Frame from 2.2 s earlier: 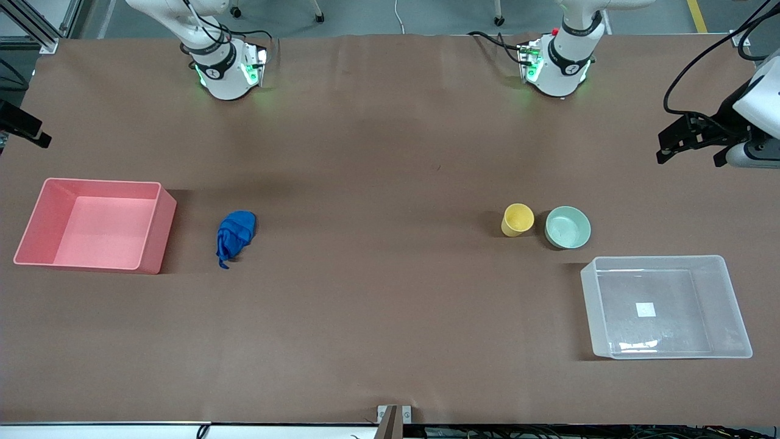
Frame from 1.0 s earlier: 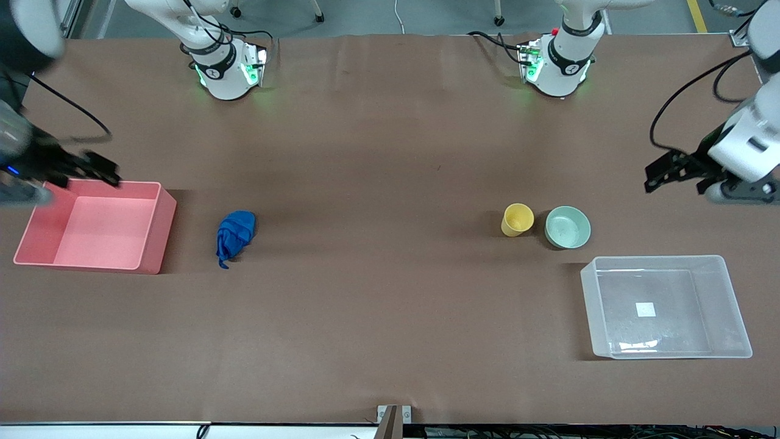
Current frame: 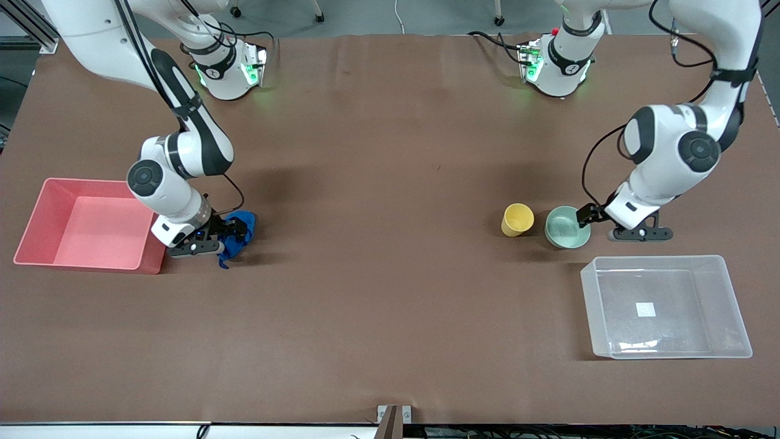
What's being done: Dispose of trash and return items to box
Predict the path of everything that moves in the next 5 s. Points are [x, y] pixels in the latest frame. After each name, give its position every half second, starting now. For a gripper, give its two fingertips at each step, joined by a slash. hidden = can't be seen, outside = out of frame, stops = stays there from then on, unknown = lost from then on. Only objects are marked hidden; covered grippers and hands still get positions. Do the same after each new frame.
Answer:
blue crumpled cloth: [236, 235] [236, 235] [211, 222] [123, 204] [85, 209] [108, 221] [122, 228] stops
mint green bowl: [567, 227] [567, 227] [565, 231] [571, 229] [601, 232] [635, 267] [652, 291] [641, 302] [634, 309] stops
robot's left gripper: [581, 226]/[615, 226] [568, 235]/[598, 235] [574, 236]/[585, 236] [588, 233]/[589, 233] [622, 232]/[623, 232] [655, 276]/[657, 276] [674, 296]/[675, 296] [664, 308]/[665, 308] [655, 315]/[656, 315] [647, 316]/[652, 316] [677, 306]/[712, 311]
robot's right gripper: [211, 242]/[242, 238] [222, 244]/[241, 241] [226, 238]/[232, 237] [121, 208]/[128, 208] [65, 216]/[71, 215] [105, 230]/[111, 229] [86, 232]/[117, 229] [69, 203]/[106, 208] [10, 158]/[55, 166] outside/[43, 147] outside/[50, 149]

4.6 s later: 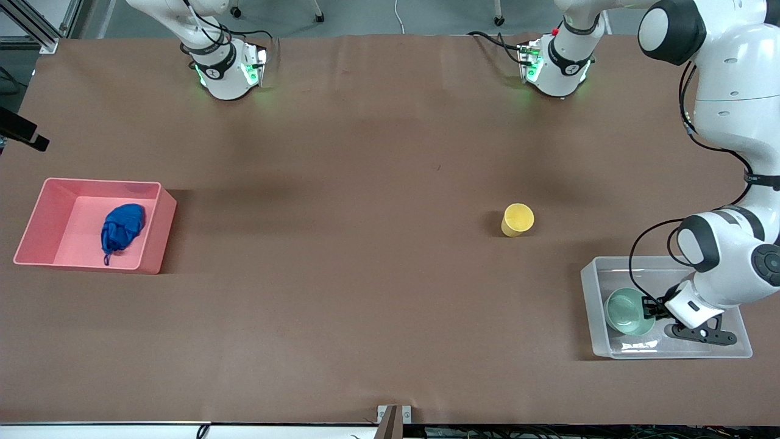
yellow cup: [517, 220] [517, 220] [517, 220] [517, 220] [517, 220] [517, 220] [517, 220] [517, 220] [521, 227] [557, 242] [624, 274]
robot's left gripper: [647, 316]/[656, 318] [684, 295]/[725, 302] [642, 231]/[684, 241] [570, 215]/[605, 223] [521, 223]/[553, 230] [511, 224]/[542, 231] [518, 218]/[549, 226] [516, 221]/[537, 226] [528, 228]/[529, 228] [559, 242]/[560, 242] [646, 284]/[647, 284]

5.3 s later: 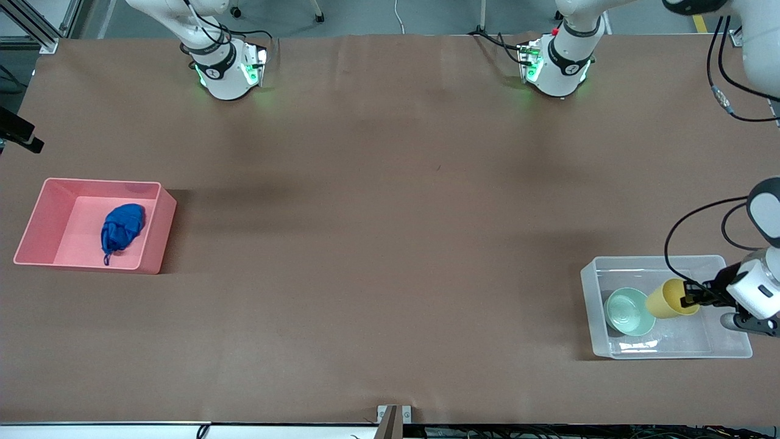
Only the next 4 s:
yellow cup: [672, 299] [657, 305] [649, 303] [640, 301] stops
robot's left gripper: [683, 303]/[684, 303] [670, 310]/[671, 310] [661, 307]/[662, 307] [651, 305]/[653, 305] [658, 308]/[683, 314] [701, 267]/[754, 275] [711, 196]/[773, 205] [711, 153]/[772, 161] [682, 152]/[739, 157]

